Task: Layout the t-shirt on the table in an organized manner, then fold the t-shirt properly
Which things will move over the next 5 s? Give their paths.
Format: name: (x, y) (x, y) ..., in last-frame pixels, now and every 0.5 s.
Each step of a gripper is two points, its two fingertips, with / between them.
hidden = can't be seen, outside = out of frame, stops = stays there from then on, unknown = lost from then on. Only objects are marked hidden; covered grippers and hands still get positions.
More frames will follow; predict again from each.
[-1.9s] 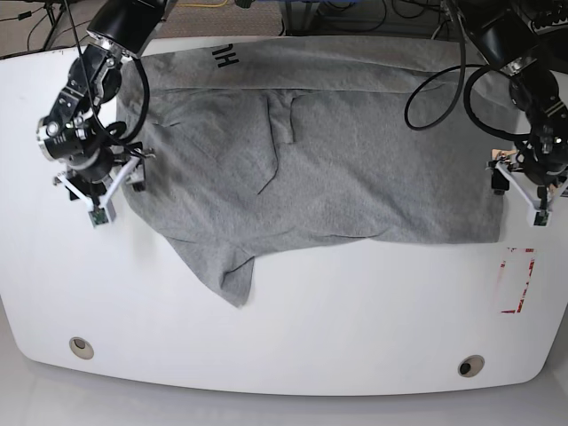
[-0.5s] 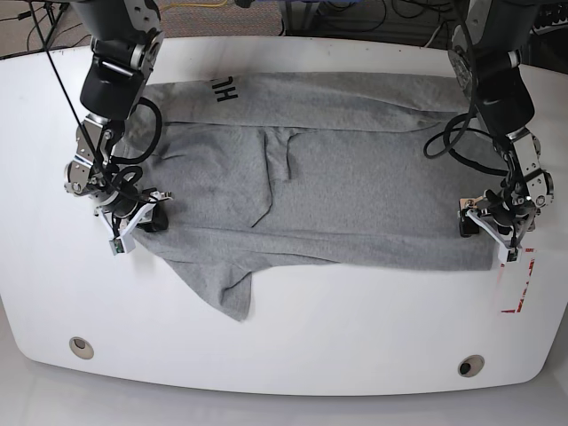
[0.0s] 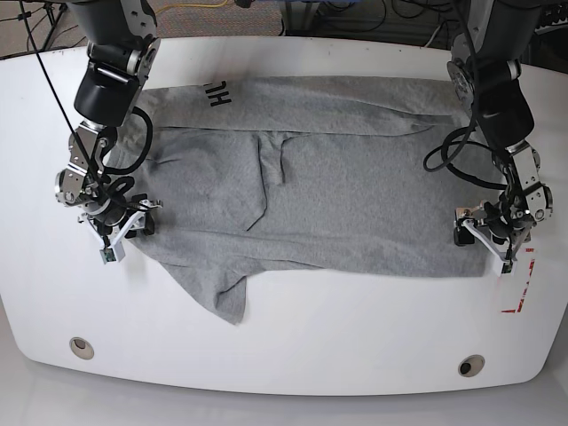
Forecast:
grey t-shirt: (299, 181) (299, 181) (299, 181) (299, 181) (299, 181) (300, 180) (301, 179) (308, 173) stops
robot's left gripper: (493, 245)/(460, 246) (494, 249)/(460, 242) (511, 227)/(475, 215) (520, 177)/(483, 165) (529, 132)/(493, 121) (539, 115)/(504, 105) (536, 107)/(501, 98) (565, 109)/(530, 101) outside/(534, 130) (564, 157)/(526, 149) (560, 156)/(522, 147)
robot's right gripper: (151, 234)/(136, 235) (155, 211)/(123, 220) (155, 159)/(122, 170) (140, 128)/(111, 134) (139, 112)/(120, 116) (139, 112)/(120, 116) (136, 112)/(124, 115) (126, 119)/(116, 121) (138, 127)/(109, 134) (180, 151)/(144, 163) (231, 191)/(199, 208)

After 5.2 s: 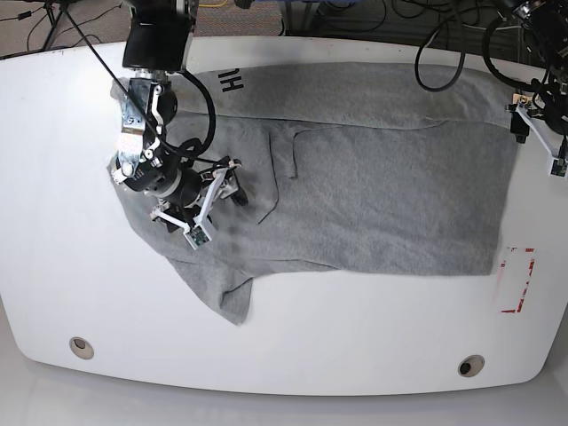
robot's right gripper: (240, 205)/(209, 221) (258, 194)/(229, 211) (261, 194)/(243, 203) (252, 198)/(250, 199) (238, 209)/(236, 209) (247, 205)/(221, 220) (251, 194)/(229, 206) (247, 195)/(232, 202) (240, 199)/(239, 200) (237, 208)/(236, 209) (224, 208)/(223, 209)

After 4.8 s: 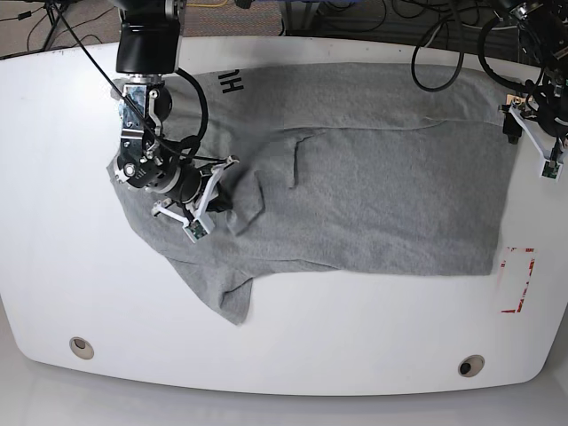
grey t-shirt: (307, 172) (307, 173) (307, 173) (307, 173) (307, 173) (307, 172) (304, 172) (304, 159) (298, 157) stops
robot's left gripper: (552, 157)/(514, 147) (551, 157)/(513, 147) (544, 160)/(506, 148) (528, 147)/(491, 133) (511, 108)/(475, 94) (517, 98)/(488, 88) (520, 101)/(490, 92) (520, 83)/(490, 71) (536, 97)/(506, 87) (555, 119)/(523, 111) (529, 138)/(498, 128)
robot's right gripper: (228, 208)/(227, 209) (221, 209)/(220, 209) (216, 220)/(199, 227) (198, 205)/(165, 218) (187, 156)/(180, 159) (151, 128)/(150, 128) (142, 121)/(141, 121) (141, 107)/(141, 107) (138, 105)/(137, 105) (138, 107)/(137, 107) (138, 110)/(137, 110)

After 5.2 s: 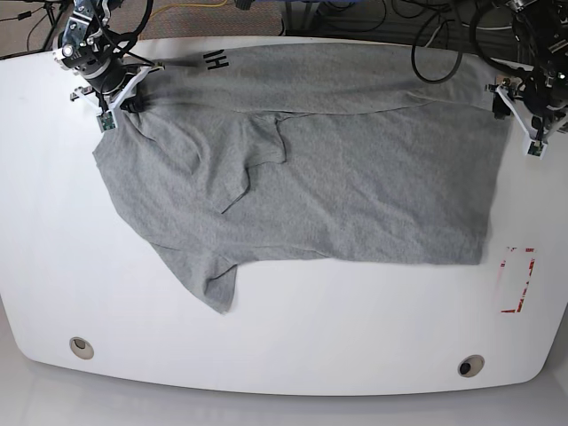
robot's left gripper: (530, 131)/(499, 121) (533, 129)/(505, 122) (556, 162)/(526, 154) (556, 213)/(524, 207) (530, 255)/(488, 246) (526, 255)/(484, 246) (525, 249)/(483, 240) (509, 249)/(471, 243) (498, 265)/(462, 271) (485, 259)/(451, 268) (465, 260)/(464, 260)
robot's right gripper: (138, 111)/(137, 111) (139, 111)/(138, 111) (132, 127)/(131, 128) (142, 185)/(110, 192) (149, 246)/(120, 251) (163, 266)/(138, 264) (175, 253)/(151, 251) (164, 246)/(163, 246) (167, 245)/(165, 245) (175, 243)/(173, 243) (176, 244)/(175, 244)

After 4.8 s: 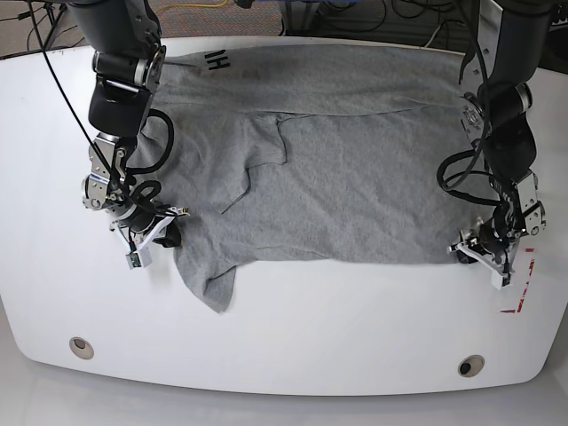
grey t-shirt: (297, 158) (299, 161) (300, 163) (300, 162) (301, 147) (302, 131) (303, 117) (304, 109) (305, 105) stops
robot's left gripper: (472, 259)/(463, 262) (474, 269)/(473, 269) (471, 266)/(469, 265) (482, 260)/(480, 260) (490, 226)/(488, 225) (497, 184)/(496, 183) (497, 159)/(496, 158) (500, 142)/(499, 141) (521, 139)/(485, 123) (538, 176)/(498, 161) (503, 137)/(497, 135)
robot's right gripper: (176, 244)/(175, 244) (172, 248)/(171, 248) (159, 262)/(158, 262) (144, 261)/(142, 261) (138, 219)/(136, 220) (139, 170)/(138, 170) (147, 141)/(145, 141) (149, 129)/(147, 130) (165, 114)/(131, 129) (164, 155)/(146, 161) (177, 129)/(177, 129)

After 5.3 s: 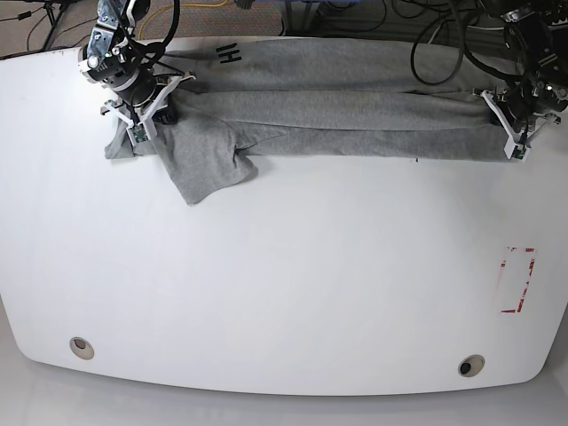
grey t-shirt: (305, 105) (301, 120) (296, 135) (293, 144) (293, 144) (293, 144) (293, 144) (294, 143) stops
robot's left gripper: (498, 127)/(494, 126) (480, 158)/(476, 157) (490, 167)/(466, 158) (506, 187)/(478, 177) (509, 192)/(480, 182) (512, 191)/(483, 182) (517, 190)/(488, 181) stops
robot's right gripper: (172, 123)/(171, 123) (159, 154)/(159, 154) (160, 161)/(136, 169) (164, 209)/(129, 217) (179, 220)/(146, 225) (199, 215)/(174, 221) (186, 220)/(185, 220) (184, 222)/(183, 222) (204, 156)/(203, 156) (208, 110)/(196, 120) (195, 129)/(180, 142)

